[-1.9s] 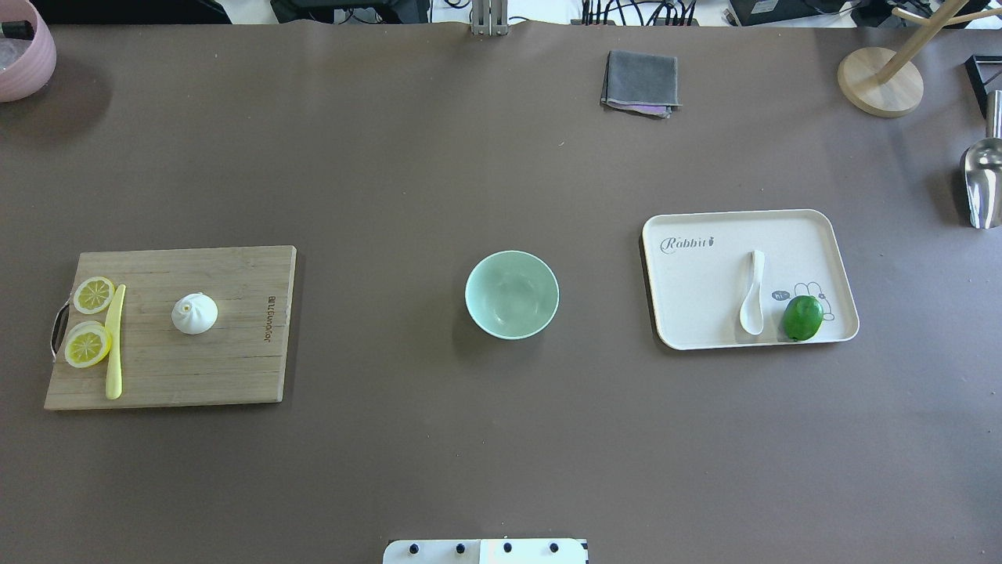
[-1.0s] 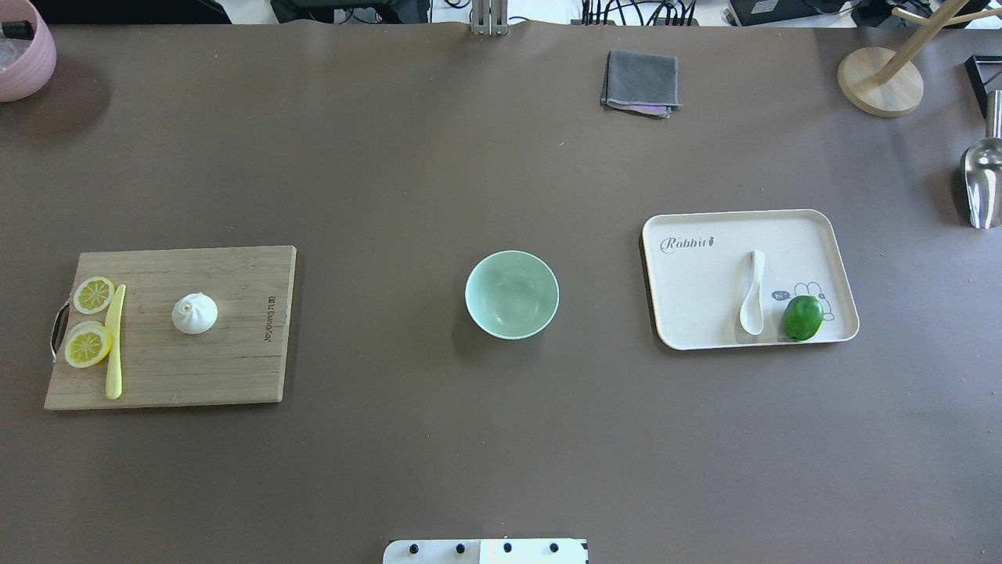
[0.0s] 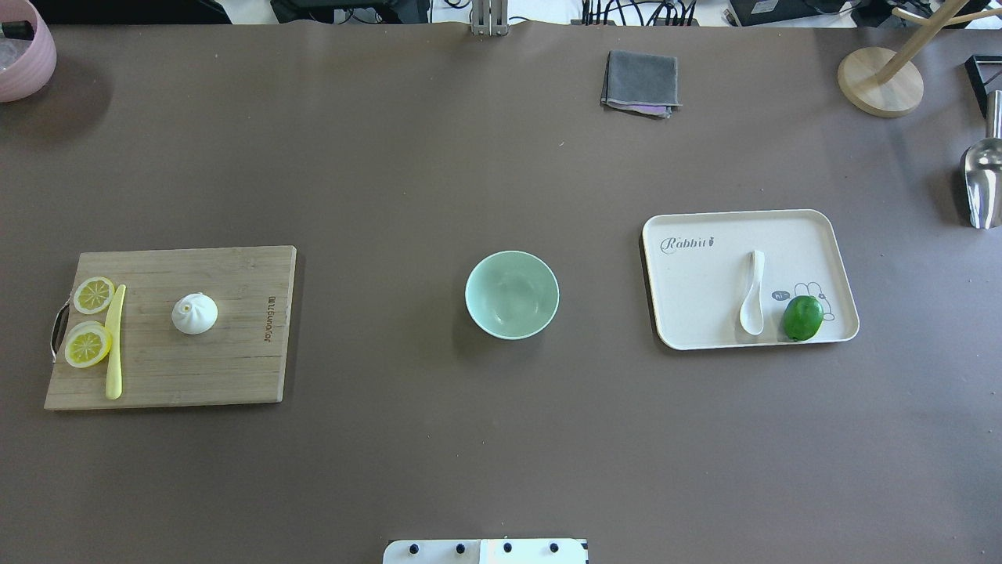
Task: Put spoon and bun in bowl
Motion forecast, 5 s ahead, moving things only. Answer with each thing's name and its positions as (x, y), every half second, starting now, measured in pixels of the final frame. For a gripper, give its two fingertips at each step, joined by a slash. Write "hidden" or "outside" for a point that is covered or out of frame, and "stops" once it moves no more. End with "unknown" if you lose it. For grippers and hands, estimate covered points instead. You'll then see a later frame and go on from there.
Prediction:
white ceramic spoon: (753, 295) (753, 295) (753, 295) (753, 295) (753, 295) (753, 295) (753, 295) (735, 287) (682, 279) (580, 275) (523, 280)
robot's left gripper: outside outside outside outside outside outside outside outside outside outside outside/(3, 169)
robot's right gripper: outside outside (915, 233)/(987, 243) (800, 242)/(861, 247) (763, 256)/(798, 261) (743, 272)/(773, 278) (738, 284)/(762, 288) (738, 283)/(749, 285) (677, 260)/(687, 264) (565, 250)/(575, 257) (523, 260)/(535, 269)

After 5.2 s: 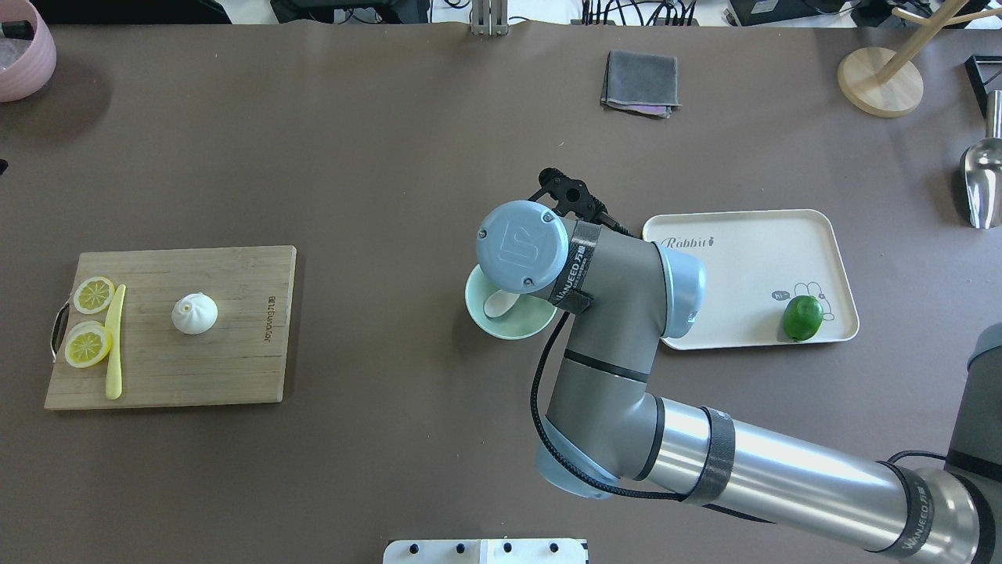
white steamed bun: (194, 313) (194, 313) (194, 313) (194, 313) (195, 313) (201, 309) (207, 306) (248, 290) (349, 278) (481, 302) (505, 311)
robot's left gripper: outside/(3, 169) outside/(18, 169) (87, 191)/(131, 215) (165, 245)/(211, 269) (178, 278)/(225, 305) (177, 299)/(220, 326) (194, 310)/(210, 320) (231, 295)/(237, 299) (359, 283)/(367, 288) (472, 304)/(484, 309) (479, 291)/(521, 304)
robot's right gripper: (515, 254)/(543, 275) (519, 223)/(572, 256) (628, 202)/(690, 221) (790, 183)/(859, 187) (973, 196)/outside outside outside outside outside outside outside

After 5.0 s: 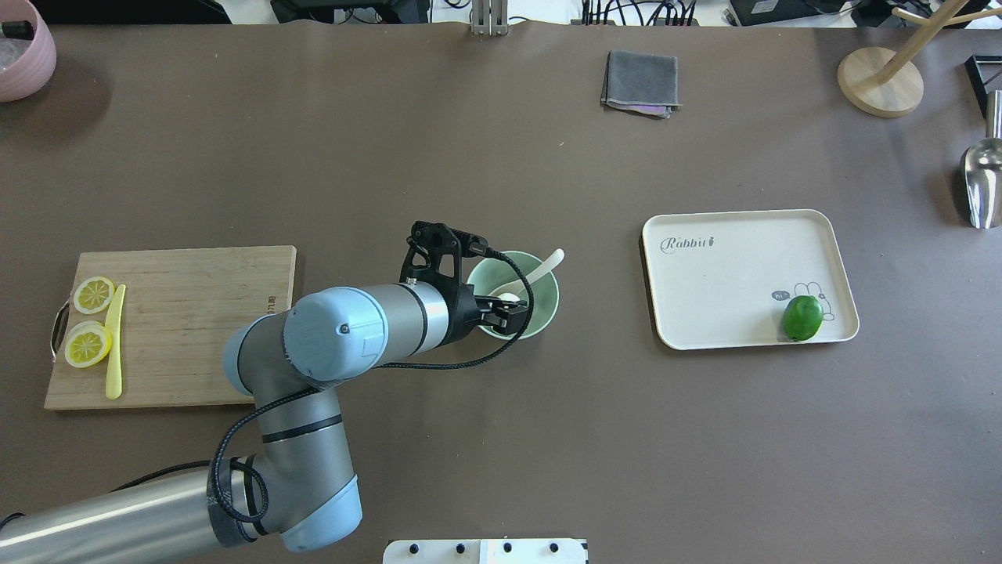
robot's left gripper: (479, 291)/(525, 305) (483, 288)/(538, 301) (392, 243)/(445, 262) (187, 154)/(237, 181) outside outside outside outside outside stops

